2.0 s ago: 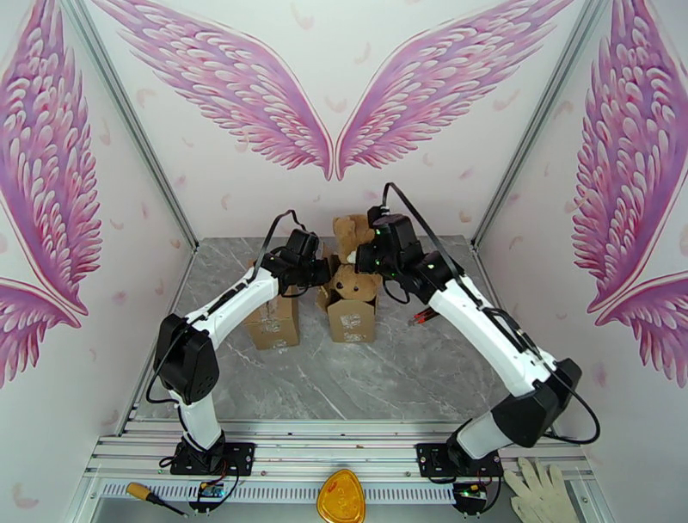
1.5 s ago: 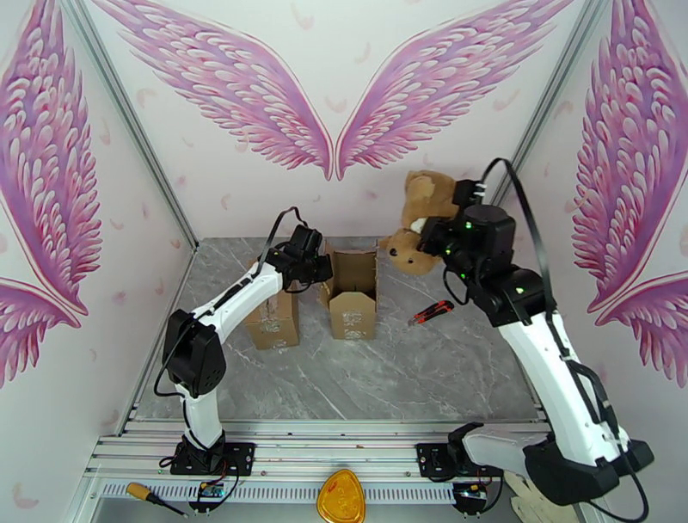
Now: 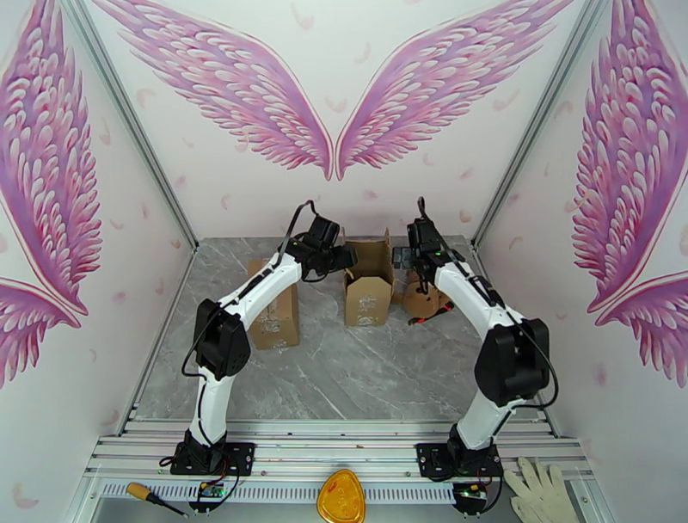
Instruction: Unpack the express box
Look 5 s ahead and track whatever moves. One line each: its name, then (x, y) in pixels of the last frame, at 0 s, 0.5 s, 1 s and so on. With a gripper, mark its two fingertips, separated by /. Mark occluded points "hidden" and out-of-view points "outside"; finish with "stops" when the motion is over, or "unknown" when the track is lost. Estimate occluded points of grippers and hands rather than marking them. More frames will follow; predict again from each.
taped cardboard box: (272, 303) (272, 303) (272, 303) (280, 304) (291, 307) (312, 316) stops
left gripper: (354, 267)/(354, 258) (343, 249)/(342, 239) (256, 278)/(253, 269) (270, 294)/(268, 286) (287, 310)/(284, 302) (307, 319)/(305, 312) (309, 323)/(307, 316) (309, 320)/(307, 312) (299, 306)/(297, 298) (293, 298)/(291, 291) (294, 299)/(291, 291)
right gripper: (396, 270)/(396, 257) (392, 258)/(392, 249) (333, 266)/(333, 256) (360, 279)/(361, 269) (390, 297)/(393, 288) (426, 325)/(431, 316) (420, 307)/(423, 298) (408, 296)/(412, 287) (420, 307)/(420, 297) (432, 319)/(429, 308) (433, 321)/(428, 311)

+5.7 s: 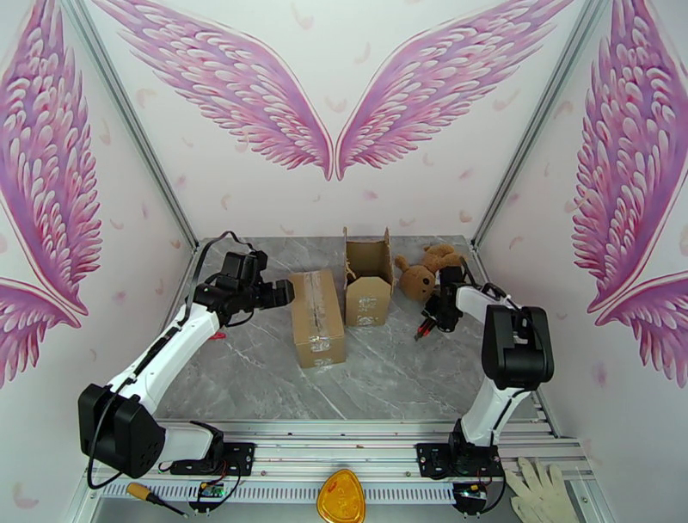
red and black utility knife: (432, 321) (434, 301) (428, 281) (420, 268) (415, 260) (411, 253) (412, 254) (415, 256) (418, 254) (421, 251) (424, 250)
left gripper: (295, 299)/(292, 292) (331, 284)/(317, 270) (384, 288)/(365, 269) (413, 290)/(397, 272) (411, 285)/(399, 271) (403, 281)/(394, 271) (403, 282)/(395, 273) (406, 285)/(397, 275) (392, 285)/(383, 272) (375, 284)/(364, 267) (379, 289)/(374, 268)
right gripper: (435, 324)/(428, 316) (437, 304)/(430, 297) (429, 285)/(423, 278) (422, 272)/(416, 265) (421, 265)/(418, 256) (421, 259)/(425, 247) (419, 260)/(417, 247) (416, 264)/(405, 249) (418, 260)/(407, 245) (421, 254)/(413, 240) (423, 251)/(416, 238)

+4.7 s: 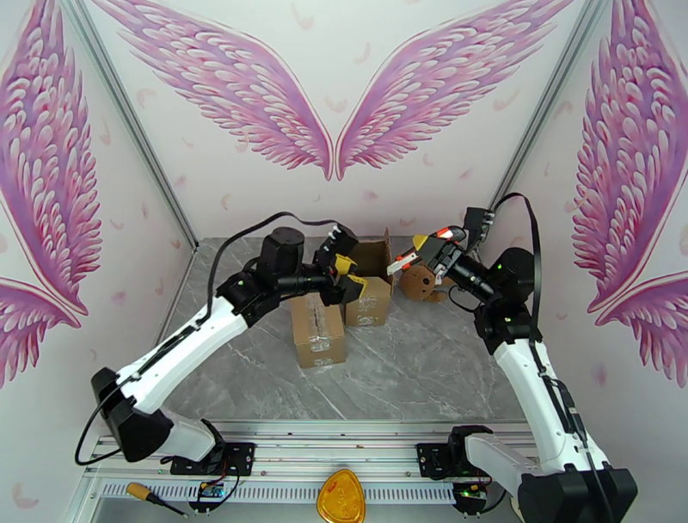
red and black utility knife: (423, 250) (425, 250) (426, 250) (426, 250) (423, 250) (412, 257) (389, 285) (365, 312) (346, 312) (329, 293) (307, 280)
left gripper: (368, 284)/(357, 265) (387, 292)/(385, 270) (399, 292)/(397, 268) (401, 285)/(399, 269) (381, 278)/(374, 268) (337, 275)/(319, 264) (321, 282)/(310, 273) (305, 290)/(300, 282) (295, 300)/(292, 292) (287, 311)/(285, 303) (282, 321)/(280, 312)
right gripper: (423, 252)/(415, 238) (424, 251)/(417, 238) (423, 253)/(415, 241) (423, 252)/(416, 240) (420, 253)/(414, 241) (410, 261)/(406, 249) (386, 289)/(385, 278) (362, 317)/(364, 308) (342, 317)/(345, 308) (325, 297)/(326, 289) (303, 284)/(302, 275)

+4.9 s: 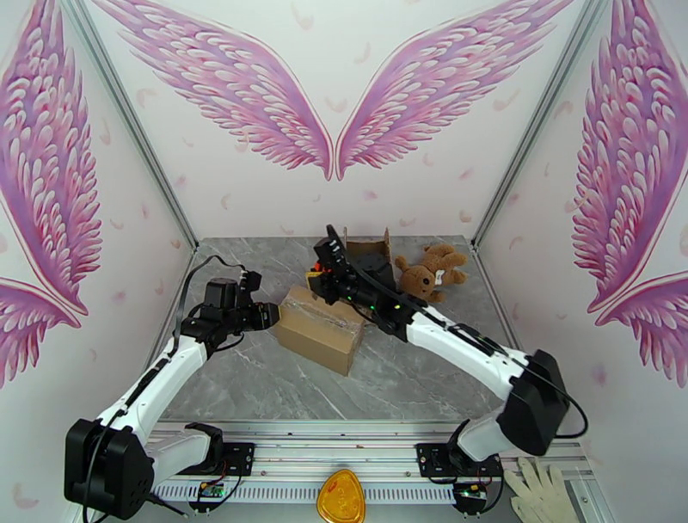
red and black utility knife: (316, 278) (292, 281) (286, 282) (287, 284) (289, 289) (292, 293) (297, 296) (302, 300) (313, 302) (320, 304) (321, 299)
left gripper: (282, 321)/(279, 312) (283, 319)/(281, 310) (284, 317)/(282, 309) (284, 317)/(282, 309) (284, 317)/(282, 308) (285, 316)/(283, 308) (286, 316)/(284, 307) (288, 315)/(285, 307) (289, 314)/(287, 306) (290, 314)/(288, 306) (297, 299)/(295, 290)
right gripper: (311, 282)/(311, 273) (287, 286)/(286, 277) (281, 286)/(279, 277) (282, 289)/(280, 280) (285, 293)/(283, 284) (288, 297)/(285, 289) (292, 301)/(290, 292) (298, 304)/(296, 295) (309, 306)/(306, 298) (316, 308)/(314, 300) (316, 305)/(314, 296)

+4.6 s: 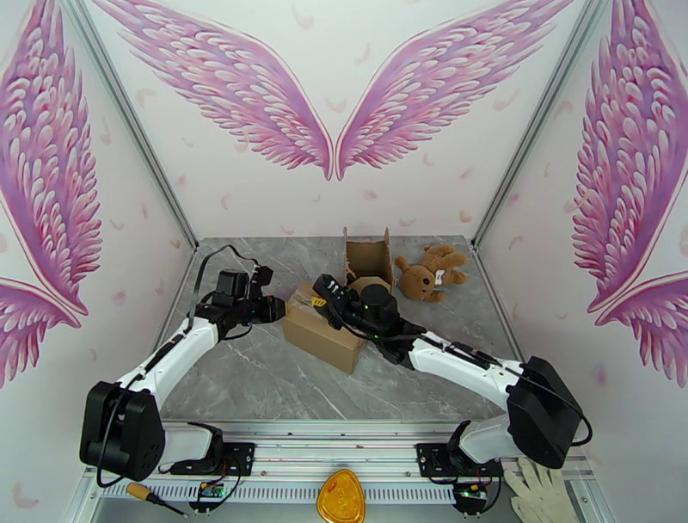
red and black utility knife: (321, 305) (320, 298) (311, 295) (313, 295) (321, 301) (329, 307) (342, 313) (359, 318) (377, 324) (393, 306) (396, 295)
left gripper: (290, 314)/(288, 306) (299, 295)/(297, 286) (302, 306)/(300, 297) (302, 307)/(300, 298) (302, 307)/(299, 298) (301, 307)/(299, 298) (302, 306)/(300, 298) (303, 306)/(301, 297) (304, 306)/(302, 297) (295, 312)/(293, 302) (309, 312)/(294, 301)
right gripper: (317, 309)/(315, 300) (316, 303)/(314, 295) (307, 300)/(305, 292) (308, 300)/(306, 292) (317, 306)/(314, 297) (325, 312)/(322, 303) (337, 317)/(335, 308) (355, 323)/(352, 313) (372, 328)/(370, 319) (384, 310)/(386, 300) (385, 299)/(389, 288)

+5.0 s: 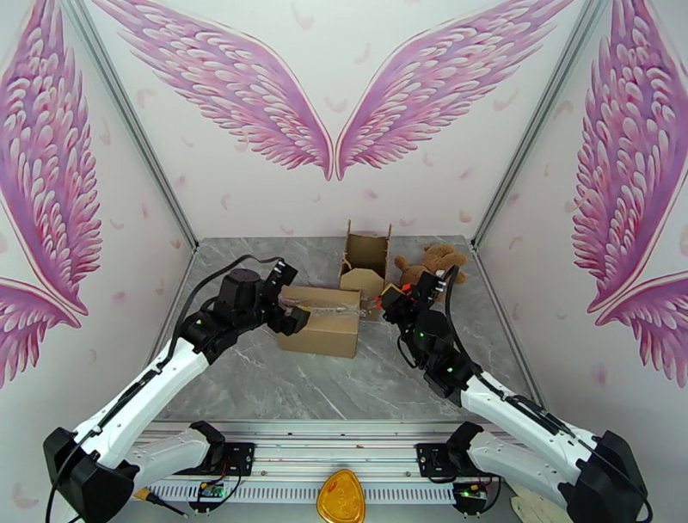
cardboard box with raised flaps: (363, 275) (363, 275) (363, 275) (364, 274) (365, 273) (365, 272) (365, 272) (365, 272) (363, 267) (361, 263) (360, 261)
red and black utility knife: (396, 295) (389, 293) (388, 293) (388, 296) (389, 300) (387, 302) (387, 304) (388, 307) (390, 309) (393, 311) (375, 325)
left gripper: (311, 312)/(295, 300) (335, 350)/(330, 306) (339, 349)/(336, 307) (341, 347)/(340, 306) (343, 346)/(343, 305) (344, 344)/(345, 305) (345, 344)/(344, 304) (350, 341)/(340, 302) (349, 333)/(336, 298) (349, 325)/(332, 293) (320, 286)/(299, 274)
right gripper: (385, 298)/(389, 287) (384, 296)/(386, 284) (383, 296)/(386, 284) (384, 299)/(386, 287) (385, 303)/(387, 290) (384, 305)/(385, 292) (384, 305)/(385, 292) (385, 308)/(387, 295) (388, 310)/(390, 297) (391, 312)/(393, 299) (372, 327)/(373, 317)

